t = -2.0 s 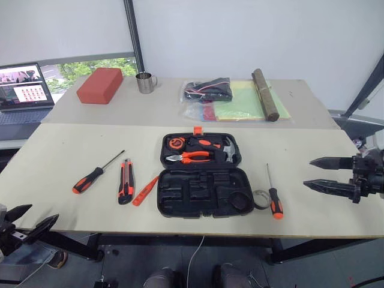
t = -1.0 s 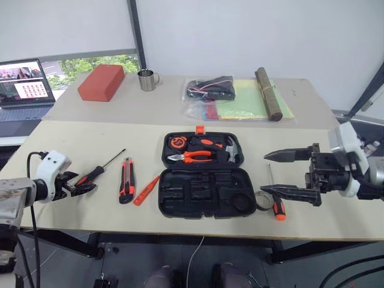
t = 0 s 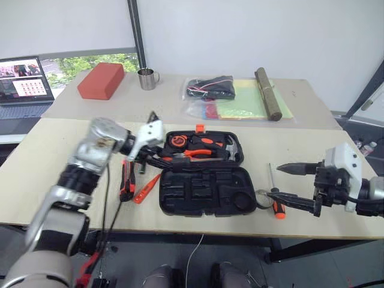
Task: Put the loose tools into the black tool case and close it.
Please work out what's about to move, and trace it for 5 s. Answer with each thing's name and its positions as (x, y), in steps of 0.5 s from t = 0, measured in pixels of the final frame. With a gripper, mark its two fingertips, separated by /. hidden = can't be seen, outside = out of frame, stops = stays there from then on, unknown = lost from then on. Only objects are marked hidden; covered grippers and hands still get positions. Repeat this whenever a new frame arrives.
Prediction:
black and orange Phillips screwdriver: (191, 160) (199, 170) (202, 172) stops
black and orange flathead screwdriver: (275, 194) (275, 194) (275, 194) (275, 194) (275, 194) (275, 194) (277, 188) (258, 165) (212, 179) (211, 180) (211, 182)
left gripper: (171, 158)/(173, 166) (187, 169)/(185, 175) (192, 170)/(188, 176) (203, 171)/(201, 175) (200, 156)/(202, 164) (200, 154)/(198, 175) (196, 158)/(193, 184) (176, 163)/(174, 189) (169, 165)/(168, 193) (169, 161)/(170, 188) (166, 162)/(166, 188)
right gripper: (276, 168)/(266, 194) (280, 166)/(267, 190) (282, 168)/(268, 191) (280, 169)/(266, 193) (300, 179)/(280, 197) (298, 202)/(274, 209) (288, 199)/(273, 202) (273, 170)/(266, 178) (227, 172)/(227, 182) (221, 165)/(220, 180) (209, 176)/(209, 181)

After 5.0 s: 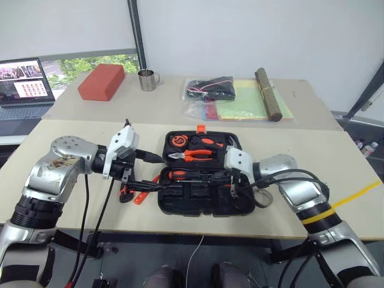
orange voltage tester pen: (148, 189) (148, 189) (148, 189) (148, 189) (157, 180) (168, 170) (184, 179) (189, 186) stops
left gripper: (166, 162)/(166, 188) (142, 166)/(149, 188) (85, 192)/(103, 208) (136, 176)/(152, 189) (155, 171)/(164, 183) (168, 164)/(170, 173) (187, 175)/(184, 182) (193, 181)/(190, 189) (191, 170)/(187, 187) (196, 177)/(195, 182) (194, 184)/(193, 188)
right gripper: (209, 176)/(209, 181) (205, 164)/(204, 170) (213, 164)/(214, 193) (217, 163)/(212, 193) (224, 168)/(218, 197) (233, 176)/(227, 204) (239, 177)/(230, 204) (241, 175)/(231, 201) (242, 179)/(231, 205) (241, 176)/(230, 202) (240, 176)/(229, 201)

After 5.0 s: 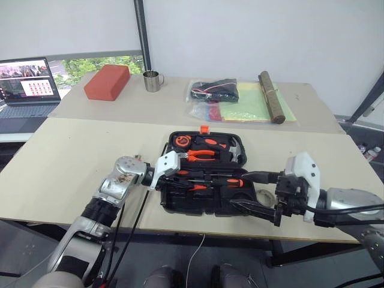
orange and black utility knife: (126, 178) (126, 178) (132, 175) (126, 174) (144, 162) (184, 186) (199, 201) stops
left gripper: (194, 184)/(193, 188) (150, 160)/(158, 172) (90, 172)/(112, 179) (122, 168)/(136, 174) (140, 158)/(147, 166) (182, 180)/(182, 191) (205, 191)/(202, 211) (200, 184)/(197, 194) (194, 192)/(192, 196) (195, 193)/(193, 197) (196, 194)/(194, 199)
right gripper: (240, 176)/(229, 201) (232, 166)/(224, 192) (213, 166)/(210, 192) (217, 173)/(212, 200) (232, 183)/(226, 211) (250, 193)/(238, 219) (259, 194)/(244, 219) (259, 188)/(243, 212) (259, 188)/(243, 212) (259, 190)/(244, 214) (259, 193)/(244, 217)

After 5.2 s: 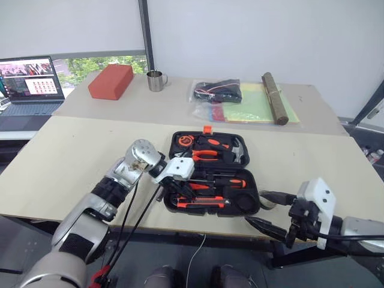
black and orange Phillips screwdriver: (202, 174) (202, 174) (202, 174) (202, 174) (202, 174) (200, 178) (198, 182) (197, 186) (197, 187) (197, 187) (196, 183)
black and orange flathead screwdriver: (214, 182) (214, 182) (214, 182) (214, 182) (214, 182) (213, 186) (212, 191) (212, 194) (211, 195) (211, 195) (210, 190)
orange voltage tester pen: (188, 187) (188, 187) (188, 187) (188, 187) (188, 187) (187, 190) (186, 195) (184, 199) (184, 200) (184, 200) (183, 195)
orange and black utility knife: (201, 202) (201, 202) (201, 202) (201, 202) (201, 202) (199, 206) (196, 212) (194, 216) (194, 218) (194, 218) (194, 210)
roll of tape: (264, 199) (264, 199) (269, 201) (253, 190) (246, 200) (244, 208) (243, 214) (242, 218) (242, 218) (242, 218) (243, 210)
black tool case: (210, 175) (210, 175) (210, 175) (210, 175) (210, 175) (209, 178) (207, 183) (206, 187) (205, 188) (205, 188) (205, 179)
left gripper: (197, 195)/(194, 199) (194, 175)/(186, 196) (193, 174)/(185, 200) (192, 176)/(184, 203) (192, 175)/(185, 202) (180, 181)/(175, 200) (166, 188)/(163, 198) (153, 184)/(153, 189) (157, 165)/(159, 171) (171, 153)/(170, 157) (167, 147)/(166, 151)
right gripper: (259, 194)/(245, 218) (278, 196)/(265, 218) (268, 201)/(262, 210) (249, 193)/(243, 199) (241, 198)/(237, 213) (245, 200)/(242, 212) (251, 199)/(250, 207) (260, 191)/(258, 198) (255, 171)/(252, 178) (237, 153)/(238, 157) (240, 146)/(241, 150)

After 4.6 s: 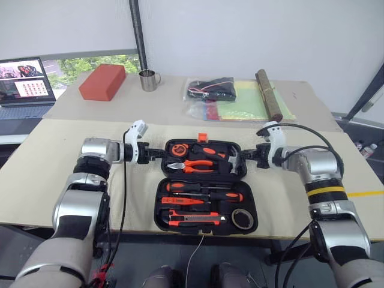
orange and black utility knife: (194, 218) (194, 208) hidden hidden hidden hidden hidden hidden hidden hidden hidden
roll of tape: (242, 218) (243, 208) hidden hidden hidden hidden hidden hidden hidden hidden hidden
black tool case: (205, 188) (205, 177) (209, 177) (213, 177) (216, 176) stops
left gripper: (169, 152)/(168, 156) (166, 145)/(165, 149) (158, 145)/(159, 150) (151, 146)/(153, 150) (160, 140)/(160, 143) (174, 160)/(173, 164) (203, 141)/(203, 144) (220, 173)/(219, 176) (221, 174)/(220, 177) (224, 175)/(222, 178) (224, 175)/(222, 179)
right gripper: (239, 152)/(239, 156) (241, 145)/(241, 149) (244, 173)/(244, 178) (248, 202)/(247, 208) (246, 222)/(246, 224) (245, 197)/(246, 199) (248, 194)/(248, 197) (238, 193)/(239, 196) (240, 204)/(240, 206) (237, 202)/(237, 205) (233, 198)/(233, 201)

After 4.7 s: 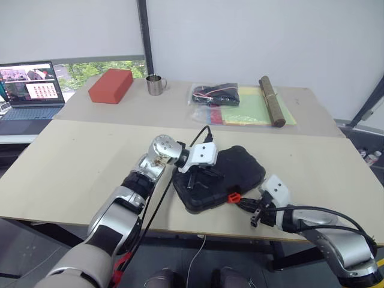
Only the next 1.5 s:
right gripper: (236, 201)/(236, 204) (232, 195)/(232, 198) (228, 189)/(228, 192) (225, 185)/(226, 188)

